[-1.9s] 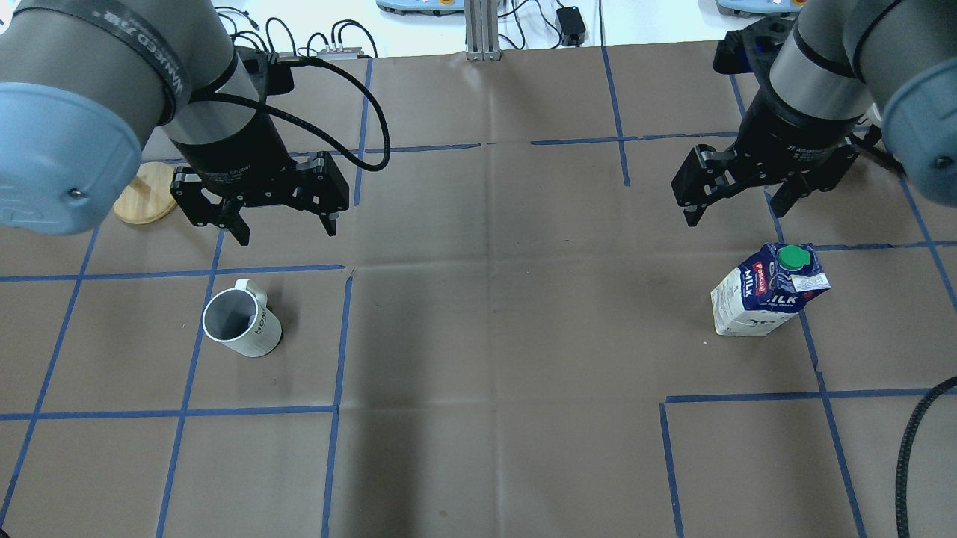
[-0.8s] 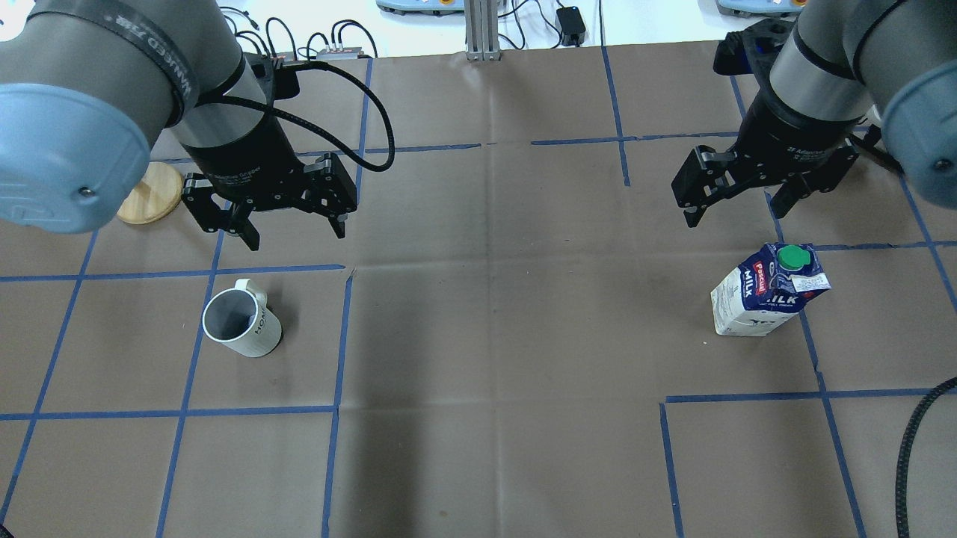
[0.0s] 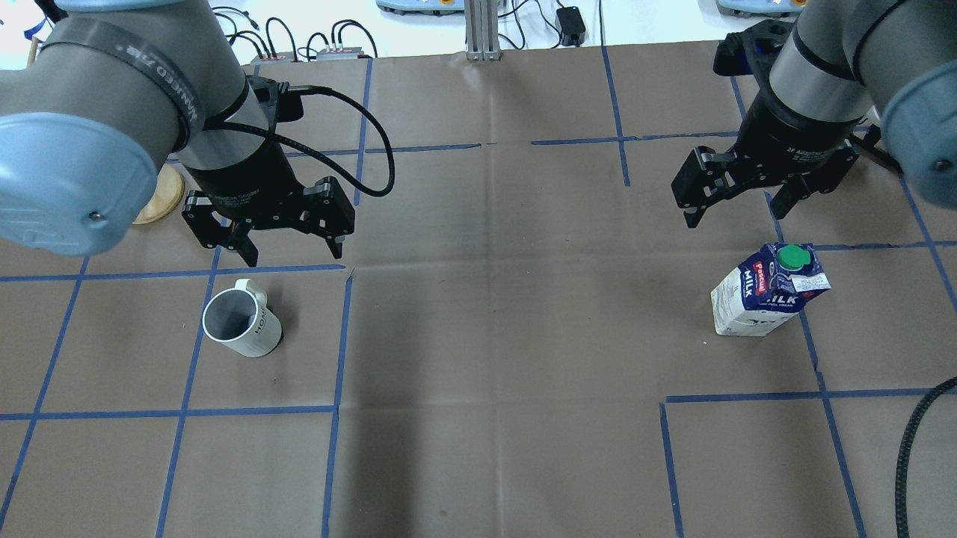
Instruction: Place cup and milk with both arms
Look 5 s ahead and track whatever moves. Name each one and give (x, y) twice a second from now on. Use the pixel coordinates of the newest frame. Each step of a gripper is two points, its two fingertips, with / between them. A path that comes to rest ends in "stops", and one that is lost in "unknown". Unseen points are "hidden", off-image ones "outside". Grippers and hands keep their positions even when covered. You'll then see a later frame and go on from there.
white mug: (242, 320) (242, 320) (242, 320) (242, 320) (242, 320) (256, 310) (300, 277) (344, 244) (405, 208) (459, 189) (462, 189)
robot's left gripper: (258, 260)/(335, 253) (222, 281)/(292, 282) (165, 304)/(229, 306) (160, 312)/(218, 311) (174, 317)/(229, 315) (198, 332)/(232, 330) (217, 322)/(220, 322) (285, 263)/(288, 263) (384, 209)/(387, 209) (434, 193)/(436, 193) (437, 197)/(439, 197)

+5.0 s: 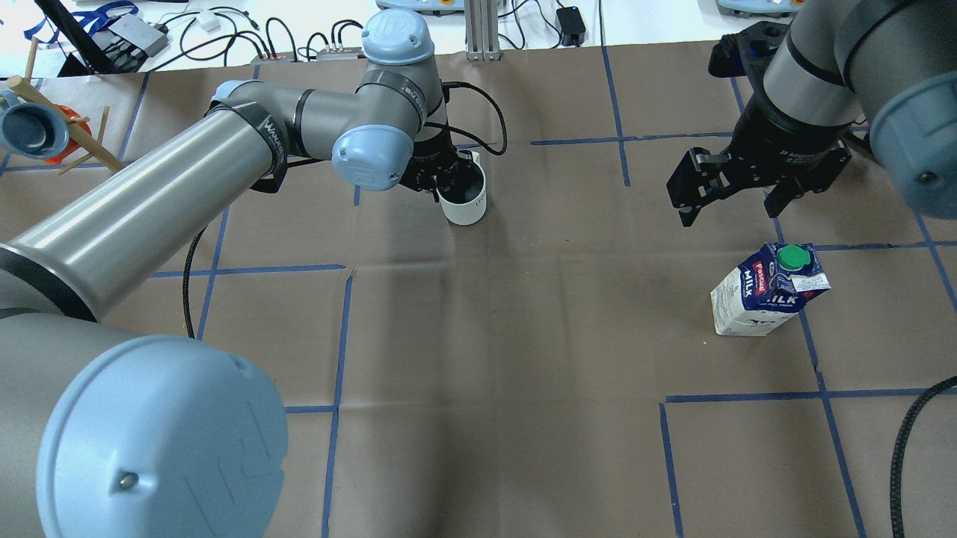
blue and white milk carton: (767, 291) (767, 291) (767, 291) (767, 291) (767, 291) (767, 291) (767, 291) (767, 291) (764, 290) (772, 271) (780, 224)
robot's left gripper: (437, 197)/(439, 197) (436, 200)/(439, 200) (422, 200)/(448, 195) (385, 199)/(443, 190) (270, 233)/(342, 230) (137, 304)/(226, 303) (136, 309)/(223, 302) (155, 303)/(238, 295) stops
robot's right gripper: (688, 218)/(766, 211) (689, 217)/(767, 210) (691, 216)/(769, 209) (758, 205)/(837, 200) (785, 231)/(863, 228) (779, 233)/(853, 232) (764, 239)/(833, 240) (749, 267)/(814, 269) (754, 265)/(802, 266) (771, 247)/(803, 248) (787, 196)/(821, 196)

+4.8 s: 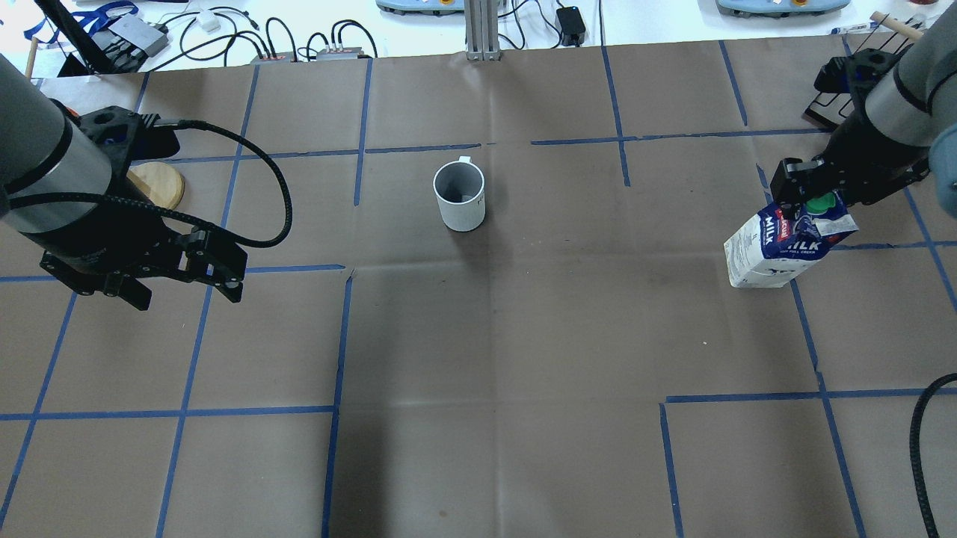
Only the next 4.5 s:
blue and white milk carton: (787, 242) (765, 185) (663, 155) (552, 128) (536, 136) (524, 146) (512, 156) stops
robot's right gripper: (785, 214)/(819, 214) (767, 154)/(801, 153) (638, 100)/(671, 98) (542, 94)/(571, 93) (508, 115)/(536, 113) (492, 126)/(533, 124) (492, 112)/(550, 108) (544, 109)/(612, 101) (660, 163)/(740, 156) (685, 205)/(765, 201)

